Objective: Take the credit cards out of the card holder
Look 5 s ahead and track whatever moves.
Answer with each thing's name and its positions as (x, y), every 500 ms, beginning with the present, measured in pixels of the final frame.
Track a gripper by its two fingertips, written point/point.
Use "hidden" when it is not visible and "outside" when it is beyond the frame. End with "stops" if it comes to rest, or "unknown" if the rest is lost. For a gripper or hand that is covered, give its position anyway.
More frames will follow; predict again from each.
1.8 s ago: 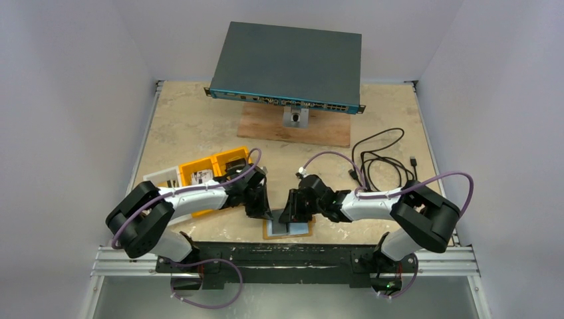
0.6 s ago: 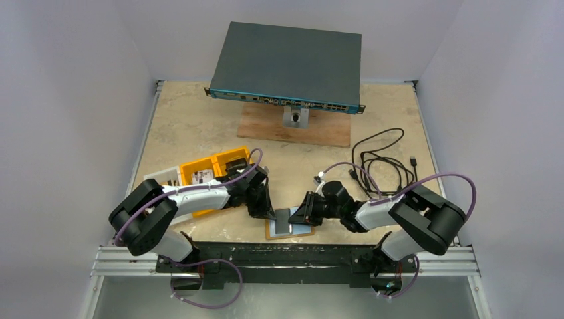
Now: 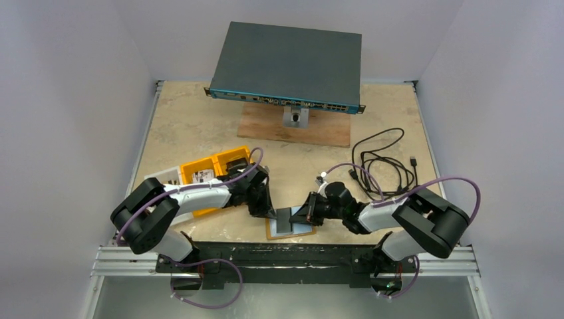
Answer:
black credit card: (284, 220) (285, 221) (286, 221) (287, 221) (288, 221) (288, 221) (288, 221) (288, 221) (290, 221) (293, 221) (298, 216)
robot's right gripper: (290, 219)/(291, 219) (293, 220)/(295, 221) (291, 220)/(292, 221) (294, 219)/(295, 220) (295, 220)/(296, 220) (295, 220)/(296, 221) (295, 220)/(296, 221) (296, 220)/(297, 221) (295, 219)/(299, 220) (299, 220)/(300, 220) (309, 218)/(310, 218)

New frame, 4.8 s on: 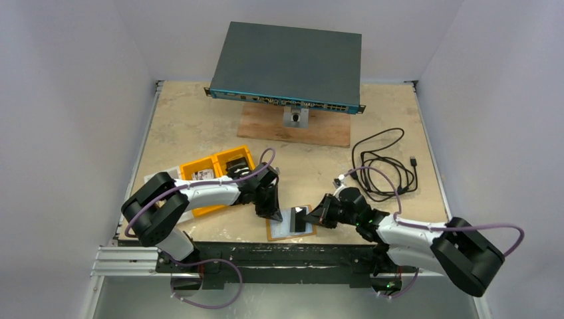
black credit card: (298, 219) (298, 212) (299, 206) (290, 200) (279, 195) (271, 190) (263, 188) (238, 181) stops
robot's left gripper: (280, 219)/(281, 219) (278, 215)/(279, 215) (261, 194)/(276, 193) (253, 192)/(267, 190) (257, 192)/(268, 189) (266, 192)/(271, 191) (263, 191)/(264, 190) (238, 182)/(238, 182) (243, 176)/(243, 176) (236, 176)/(244, 173) (233, 174)/(245, 171)
robot's right gripper: (304, 218)/(305, 219) (309, 213)/(310, 213) (306, 206)/(307, 206) (292, 194)/(293, 195) (282, 191)/(283, 192) (278, 188)/(278, 188) (279, 188)/(287, 193) (288, 191)/(301, 195) (291, 191)/(305, 195) (291, 194)/(306, 197) (284, 203)/(298, 203)

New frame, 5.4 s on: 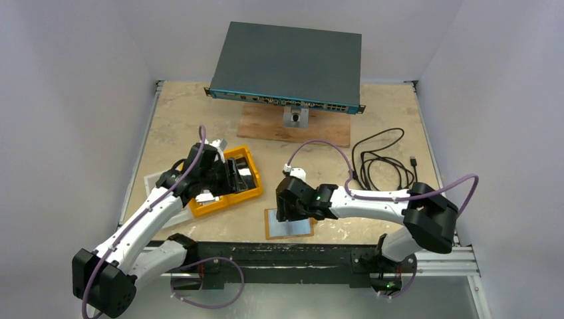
robot's left gripper: (235, 190)/(247, 188) (241, 201)/(252, 199) (249, 206)/(258, 204) (264, 217)/(271, 216) (271, 221)/(278, 220) (276, 222)/(282, 221) (278, 223)/(279, 223) (278, 223)/(279, 223) (279, 222)/(280, 222) (279, 222)/(280, 222) (273, 218)/(276, 217)
robot's right gripper: (278, 216)/(290, 215) (279, 221)/(290, 219) (281, 223)/(284, 222) (281, 223)/(283, 223) (285, 224)/(286, 224) (284, 224)/(285, 225) (285, 224)/(286, 224) (286, 216)/(291, 217) (289, 216)/(291, 216) stops

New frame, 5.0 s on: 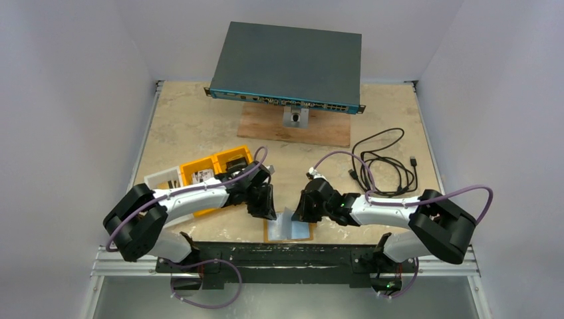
robot's left gripper: (273, 218)/(276, 218) (284, 219)/(285, 219) (298, 221)/(299, 221) (293, 213)/(295, 213) (266, 211)/(268, 210) (264, 215)/(266, 214) (267, 217)/(268, 217) (271, 222)/(272, 221) (274, 221)/(274, 221) (269, 221)/(270, 221) (270, 224)/(271, 224)
robot's right gripper: (293, 218)/(294, 218) (293, 214)/(295, 214) (301, 204)/(305, 205) (301, 209)/(305, 210) (290, 212)/(294, 213) (283, 213)/(288, 214) (283, 217)/(288, 218) stops

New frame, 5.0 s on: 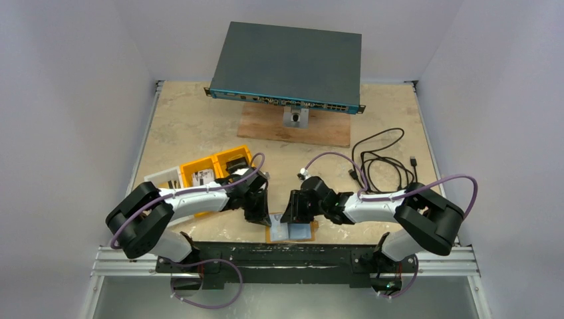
silver credit card: (279, 227) (281, 227) (281, 227) (282, 227) (287, 226) (290, 226) (294, 225) (298, 223) (298, 218) (288, 207) (278, 199)
robot's left gripper: (270, 224)/(271, 224) (272, 224)/(273, 224) (272, 224)/(273, 224) (272, 224)/(272, 224) (272, 224)/(272, 224) (272, 224)/(272, 224) (272, 224)/(272, 224) (271, 223)/(272, 223) (266, 214)/(273, 214) (261, 202)/(271, 200) (271, 201)/(276, 199)
robot's right gripper: (281, 221)/(286, 221) (285, 224)/(288, 224) (286, 225)/(289, 226) (288, 223)/(289, 224) (293, 223)/(294, 223) (290, 223)/(293, 224) (294, 222)/(295, 222) (303, 220)/(304, 220) (302, 214)/(303, 214) (289, 200)/(290, 200) (282, 195)/(282, 195)

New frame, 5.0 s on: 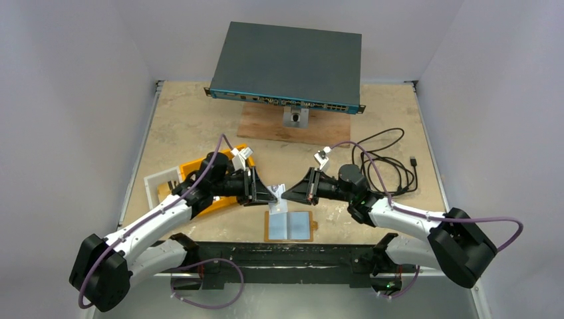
silver credit card: (278, 198) (277, 198) (247, 192) (207, 190) stops
robot's left gripper: (271, 201)/(276, 199) (276, 199)/(276, 199) (249, 190)/(249, 190) (204, 187)/(205, 187) (195, 186)/(200, 184) (201, 180)/(216, 175) (223, 187)/(241, 183) (231, 197)/(248, 195) stops
robot's right gripper: (282, 195)/(282, 195) (282, 195)/(285, 198) (285, 188)/(299, 194) (291, 190)/(309, 194) (294, 194)/(313, 196) (296, 195)/(317, 198) (287, 208)/(311, 208) (277, 217)/(300, 216) (272, 221)/(296, 219) (270, 224)/(288, 221) (272, 227)/(287, 224)

